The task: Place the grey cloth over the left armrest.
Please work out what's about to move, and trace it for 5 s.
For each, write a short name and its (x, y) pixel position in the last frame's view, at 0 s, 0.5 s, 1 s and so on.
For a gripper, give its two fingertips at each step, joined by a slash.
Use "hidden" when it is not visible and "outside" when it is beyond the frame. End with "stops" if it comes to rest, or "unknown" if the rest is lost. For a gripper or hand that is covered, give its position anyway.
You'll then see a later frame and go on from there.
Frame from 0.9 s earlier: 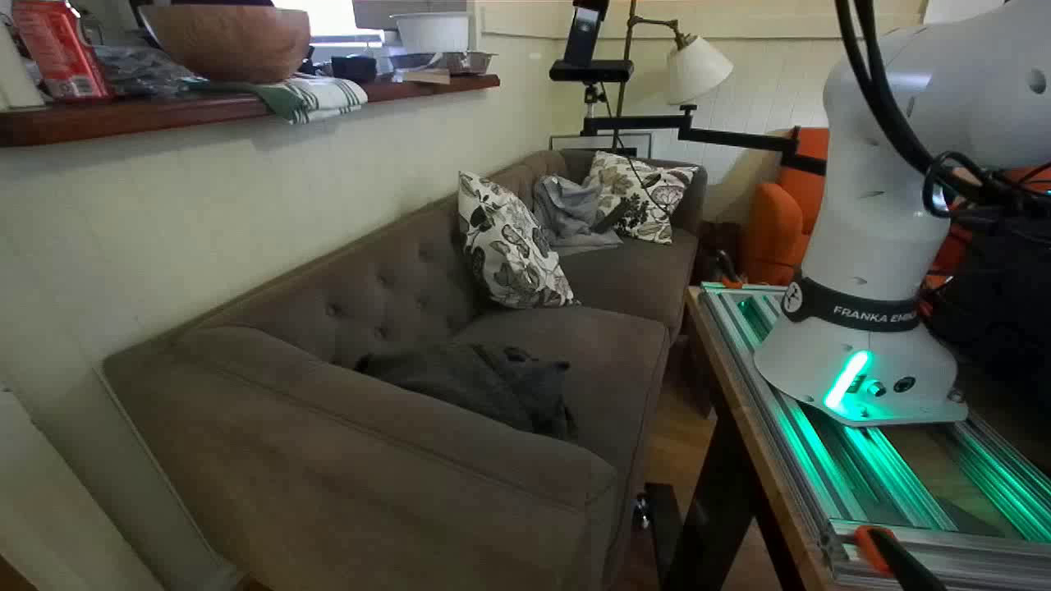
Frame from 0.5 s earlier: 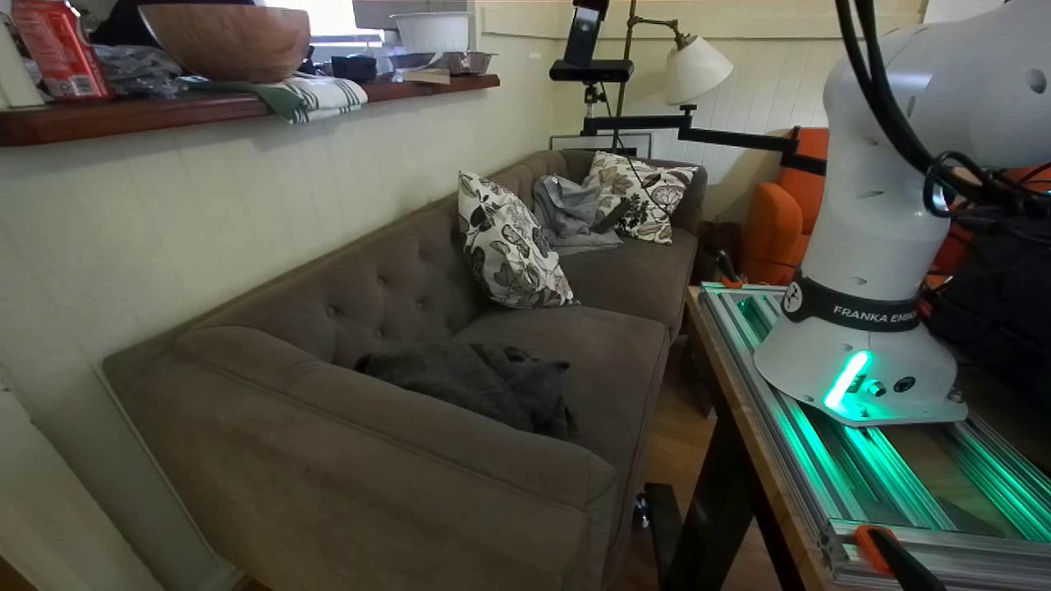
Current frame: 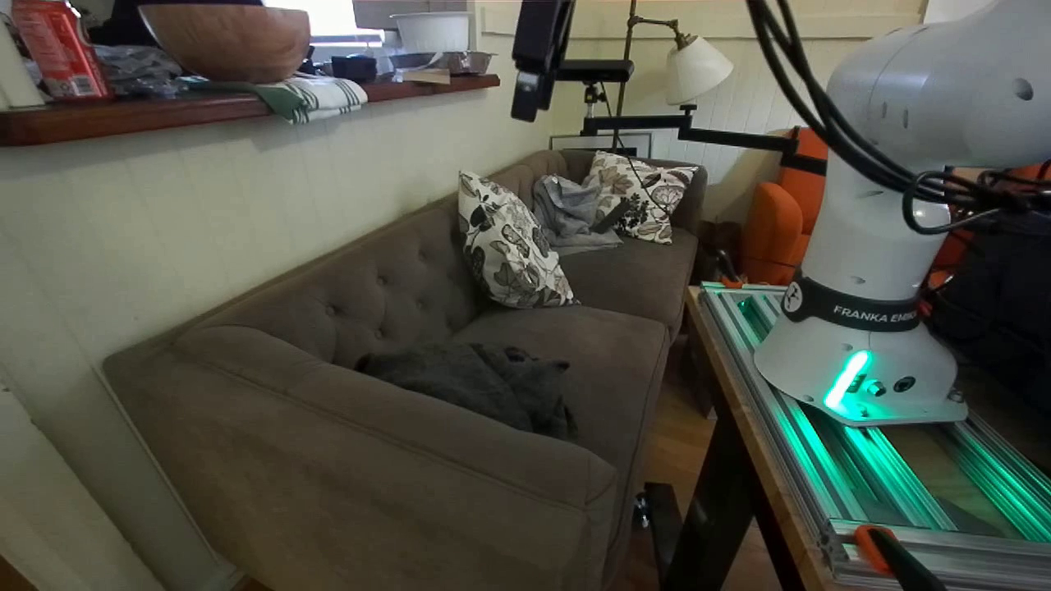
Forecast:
dark grey cloth: (473, 391) (473, 391) (473, 391) (473, 391) (473, 391) (473, 391) (473, 391) (470, 389) (461, 383) (440, 364) (381, 311)
gripper: (534, 110)/(518, 122) (484, 195)/(458, 220) (451, 249)/(420, 275) (426, 289)/(390, 310) (423, 309)/(387, 329) (435, 333)/(401, 355) (445, 364)/(421, 382) (435, 386)/(429, 391) (419, 381)/(417, 383) (339, 294)/(337, 294) (247, 187)/(245, 187)

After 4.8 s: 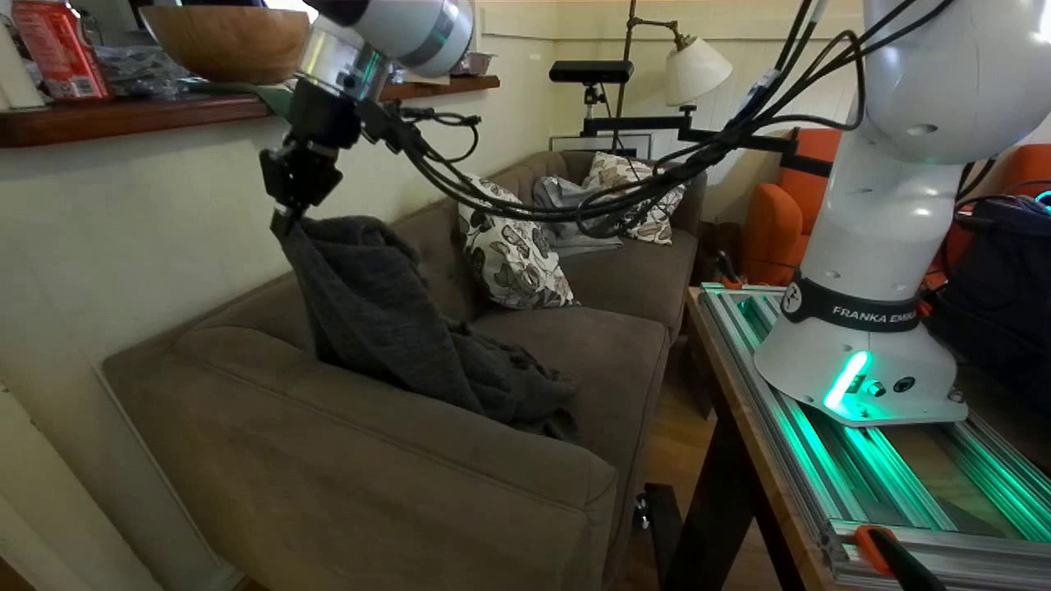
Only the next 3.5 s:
dark grey cloth: (414, 337) (331, 272) (272, 316) (258, 390) (319, 461) (351, 462) (361, 458) (371, 454)
gripper: (285, 234)/(283, 234) (168, 109)/(166, 108) outside outside (142, 574)/(142, 578) (139, 567)/outside (103, 278)/(68, 321) (302, 184)/(287, 219)

